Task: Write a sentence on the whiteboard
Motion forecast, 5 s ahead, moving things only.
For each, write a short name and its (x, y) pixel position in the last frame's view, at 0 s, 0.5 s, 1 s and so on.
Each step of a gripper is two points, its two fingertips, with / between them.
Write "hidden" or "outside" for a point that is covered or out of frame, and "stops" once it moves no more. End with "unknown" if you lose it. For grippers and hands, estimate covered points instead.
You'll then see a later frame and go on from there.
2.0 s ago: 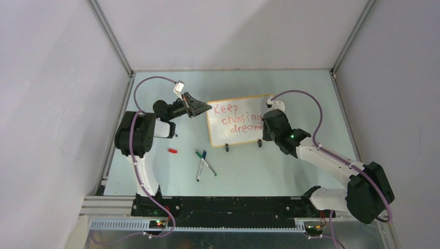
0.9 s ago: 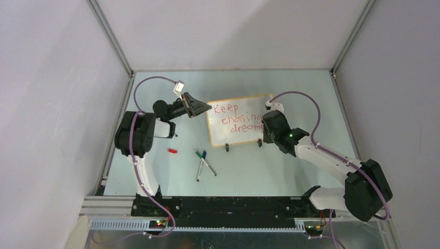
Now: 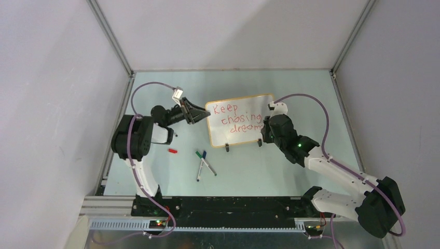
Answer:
red marker: (265, 131) (267, 132) (267, 133) (268, 133) (268, 133) (268, 133) (268, 133) (268, 133) (268, 133) (260, 136) (234, 143)
red marker cap: (173, 151) (173, 151) (173, 151) (173, 151) (173, 151) (173, 151) (173, 151) (173, 151) (173, 151) (174, 149) (180, 140)
robot's left gripper: (208, 110)/(210, 112) (199, 110)/(205, 117) (186, 115)/(196, 120) (176, 113)/(190, 114) (161, 131)/(175, 126) (155, 133)/(167, 120) (156, 143)/(162, 133) (163, 151)/(167, 144) (167, 153)/(170, 148) (170, 149)/(170, 149) (177, 139)/(177, 139)
robot's right gripper: (263, 130)/(264, 130) (265, 130)/(266, 130) (265, 131)/(267, 131) (266, 131)/(267, 131) (267, 131)/(268, 131) (267, 131)/(268, 131) (266, 131)/(268, 131) (266, 131)/(267, 131) (266, 131)/(267, 131) (265, 131)/(266, 131) (234, 143)/(235, 142)

